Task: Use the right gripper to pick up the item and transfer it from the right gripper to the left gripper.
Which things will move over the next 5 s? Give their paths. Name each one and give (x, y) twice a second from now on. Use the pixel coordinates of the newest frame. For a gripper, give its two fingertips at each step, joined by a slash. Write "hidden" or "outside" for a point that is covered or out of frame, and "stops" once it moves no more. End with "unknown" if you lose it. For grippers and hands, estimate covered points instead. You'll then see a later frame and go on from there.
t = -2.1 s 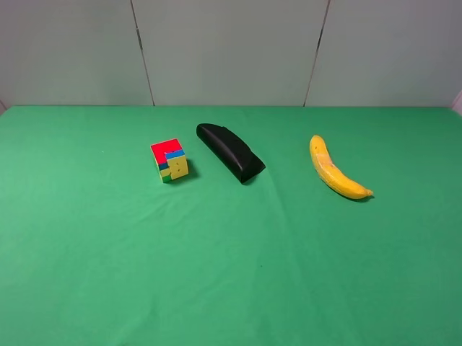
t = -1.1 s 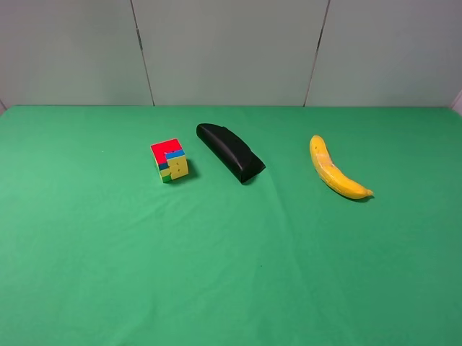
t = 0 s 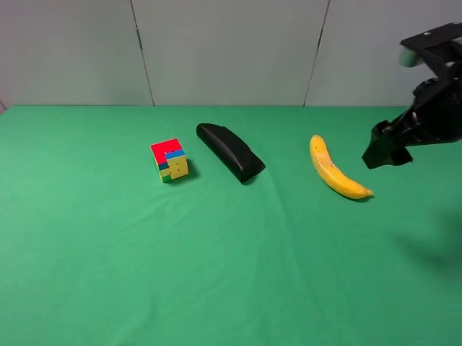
yellow banana: (334, 172) (334, 172) (334, 172) (334, 172) (335, 176) (339, 162) (344, 137) (309, 131) (251, 154) (220, 179) (211, 189)
right gripper: (369, 168)/(367, 156) (338, 187)/(348, 164) (328, 202)/(346, 172) (326, 210)/(348, 178) (335, 202)/(347, 185) (339, 187)/(351, 172) (344, 163)/(356, 149) (316, 160)/(329, 145) (263, 191)/(277, 169) (242, 218)/(254, 192) (245, 228)/(255, 198)

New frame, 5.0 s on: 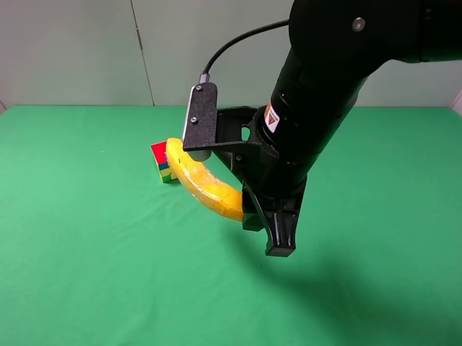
yellow banana: (212, 189) (209, 190) (213, 183) (209, 166) (204, 164) (200, 160) (196, 159) (194, 160) (192, 163) (191, 165) (193, 172)
left gripper: outside outside (62, 179)/(12, 202) (101, 141)/(66, 177) (128, 75)/(112, 134) (151, 75)/(136, 136) (173, 87)/(154, 147) (179, 107)/(160, 148) (175, 118)/(157, 140) stops
right gripper: (245, 228)/(255, 198) (246, 228)/(254, 198) (254, 217)/(257, 185) (251, 205)/(252, 171) (244, 206)/(248, 171) (240, 204)/(244, 169) (234, 203)/(240, 167) (231, 204)/(237, 168) (228, 206)/(235, 169) (224, 215)/(230, 163) (240, 210)/(250, 133)

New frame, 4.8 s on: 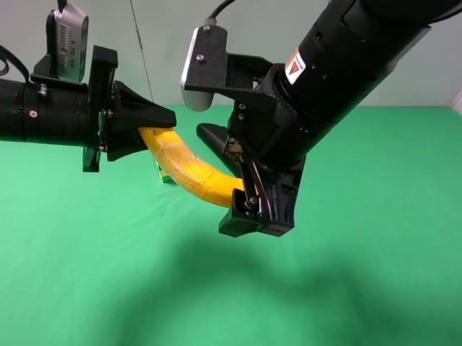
yellow banana: (191, 170) (195, 174) (196, 175) (195, 177) (194, 177) (194, 177) (193, 177) (189, 165) (141, 152) (49, 155) (51, 168)
left gripper: (175, 119)/(157, 140) (176, 120)/(157, 140) (176, 120)/(157, 140) (176, 121)/(157, 141) (176, 122)/(157, 141) (176, 122)/(157, 141) (176, 122)/(157, 141) (175, 107)/(155, 124) (140, 96)/(116, 104) (67, 110)/(38, 102) (72, 132)/(45, 125)
right gripper: (220, 230)/(224, 154) (269, 179)/(288, 102) (355, 190)/(377, 106) outside outside outside outside outside outside outside outside

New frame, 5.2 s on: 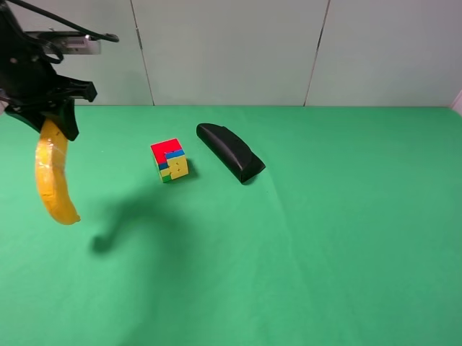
yellow banana: (53, 172) (82, 171) (87, 176) (78, 173) (87, 179) stops
left gripper: (74, 138)/(48, 133) (101, 142)/(80, 137) (112, 150)/(86, 144) (117, 151)/(71, 148) (118, 148)/(64, 145) (110, 103)/(48, 99) (108, 69)/(33, 53) (62, 115)/(48, 108) outside outside outside

